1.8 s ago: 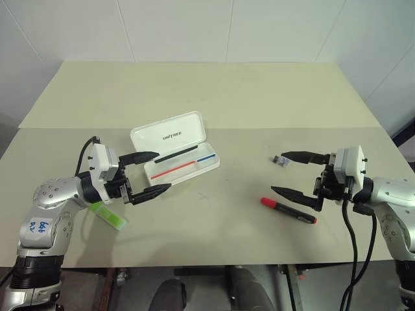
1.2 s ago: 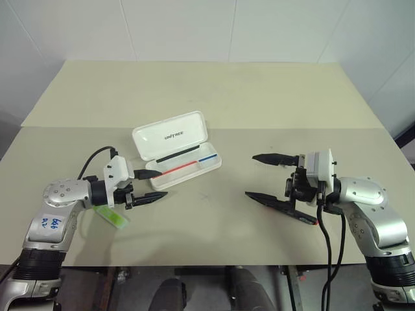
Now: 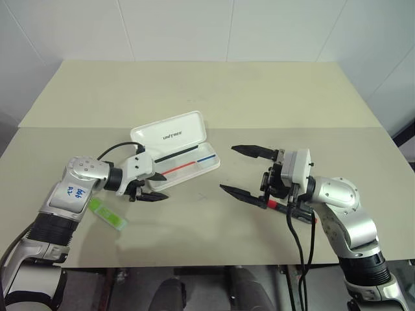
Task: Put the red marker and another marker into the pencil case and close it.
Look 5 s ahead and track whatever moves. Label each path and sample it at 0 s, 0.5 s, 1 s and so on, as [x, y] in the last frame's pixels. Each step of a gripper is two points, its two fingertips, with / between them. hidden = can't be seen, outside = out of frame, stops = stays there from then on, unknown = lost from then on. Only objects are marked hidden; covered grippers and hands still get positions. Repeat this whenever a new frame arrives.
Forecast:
white pencil case: [176, 150] [180, 152] [199, 166] [210, 174] stops
red and black marker: [290, 211] [290, 211] [290, 211] [290, 211] [290, 211] [290, 211] [288, 210] [286, 209] [280, 204] [264, 191] [248, 179]
left gripper: [167, 179]/[169, 197] [166, 183]/[167, 191] [177, 196]/[177, 201] [187, 202]/[186, 215] [191, 200]/[188, 224] [188, 191]/[187, 219] [183, 185]/[180, 215] [177, 183]/[172, 215] [171, 178]/[167, 211] [167, 174]/[164, 206] [162, 170]/[162, 201]
right gripper: [231, 148]/[219, 185] [230, 142]/[218, 180] [235, 141]/[223, 180] [244, 149]/[235, 187] [254, 160]/[248, 198] [254, 164]/[250, 202] [278, 184]/[278, 218] [293, 200]/[292, 228] [286, 197]/[283, 220] [270, 186]/[268, 203] [255, 176]/[253, 187]

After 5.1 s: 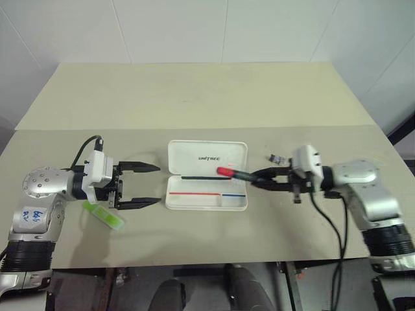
red and black marker: [244, 176] [221, 183] [206, 185] [208, 182] stops
flat green marker: [107, 214] [107, 214] [107, 214] [107, 214] [107, 214] [107, 214] [107, 214] hidden hidden hidden [106, 141]
left gripper: [161, 169]/[161, 200] [160, 172]/[163, 202] [161, 174]/[165, 203] [160, 175]/[169, 202] [122, 167]/[147, 178] [86, 188]/[116, 186] [80, 204]/[107, 199] [88, 207]/[112, 203] [96, 198]/[109, 196] [97, 166]/[112, 166] [99, 135]/[115, 137]
right gripper: [252, 174]/[250, 183] [228, 176]/[228, 190] [210, 173]/[212, 192] [216, 164]/[220, 197] [241, 156]/[244, 189] [241, 151]/[246, 184] [238, 147]/[245, 181] [240, 148]/[248, 182] [243, 148]/[251, 183] [247, 151]/[253, 186] [250, 154]/[256, 189]

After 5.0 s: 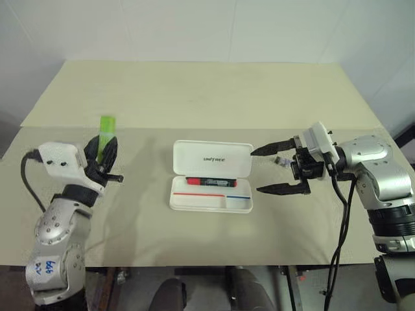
flat green marker: [106, 141] [164, 157] [192, 184] [194, 203] [195, 201] [198, 201] stops
small grey eraser: [281, 161] [281, 161] [281, 161] [281, 161] [281, 161] [281, 161] [281, 161] [281, 161] [281, 161] [279, 160] [272, 160]
left gripper: [99, 135]/[115, 137] [165, 150]/[172, 162] [197, 175]/[199, 191] [201, 196]/[201, 210] [202, 195]/[202, 208] [205, 195]/[204, 208] [203, 184]/[206, 211] [205, 178]/[205, 211] [195, 148]/[195, 184] [186, 135]/[189, 172] [183, 136]/[187, 172]
right gripper: [250, 154]/[256, 189] [290, 147]/[285, 181] [298, 147]/[289, 181] [293, 147]/[282, 183] [292, 148]/[279, 183] [291, 149]/[278, 184] [290, 148]/[276, 184] [287, 148]/[274, 181] [286, 147]/[274, 170] [283, 152]/[272, 169] [275, 158]/[270, 164]

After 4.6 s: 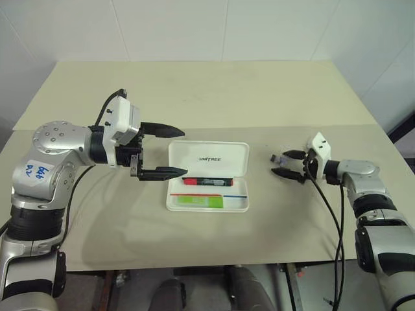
small grey eraser: [279, 160] [271, 161] [268, 164] [235, 195] [231, 195] [234, 198] [236, 200] stops
left gripper: [185, 134]/[188, 171] [183, 139]/[186, 174] [178, 154]/[182, 188] [181, 166]/[183, 199] [183, 167]/[186, 200] [184, 167]/[187, 200] [184, 165]/[187, 198] [174, 165]/[180, 197] [159, 160]/[167, 187] [161, 163]/[161, 165] [155, 118]/[156, 121]
right gripper: [282, 154]/[271, 170] [274, 159]/[269, 165] [271, 163]/[267, 169] [239, 192]/[236, 200] [233, 192]/[231, 200] [237, 194]/[235, 202] [233, 187]/[235, 213] [254, 157]/[250, 189] [288, 161]/[281, 193] [287, 160]/[279, 192] [283, 161]/[276, 193]

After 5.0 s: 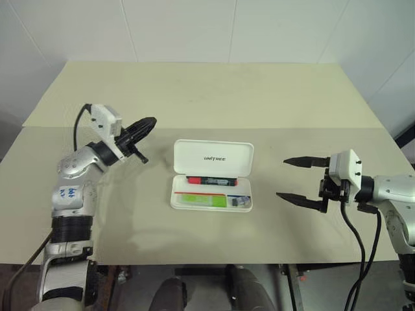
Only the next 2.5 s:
white pencil case: [210, 176] [211, 180] [213, 184] [213, 191] stops
left gripper: [155, 118]/[156, 121] [170, 131]/[171, 134] [185, 144]/[186, 147] [197, 166]/[197, 168] [204, 185]/[204, 188] [205, 183]/[205, 185]
right gripper: [283, 161]/[276, 193] [282, 162]/[274, 193] [281, 163]/[272, 194] [280, 163]/[270, 194] [279, 164]/[268, 195] [279, 161]/[267, 192]

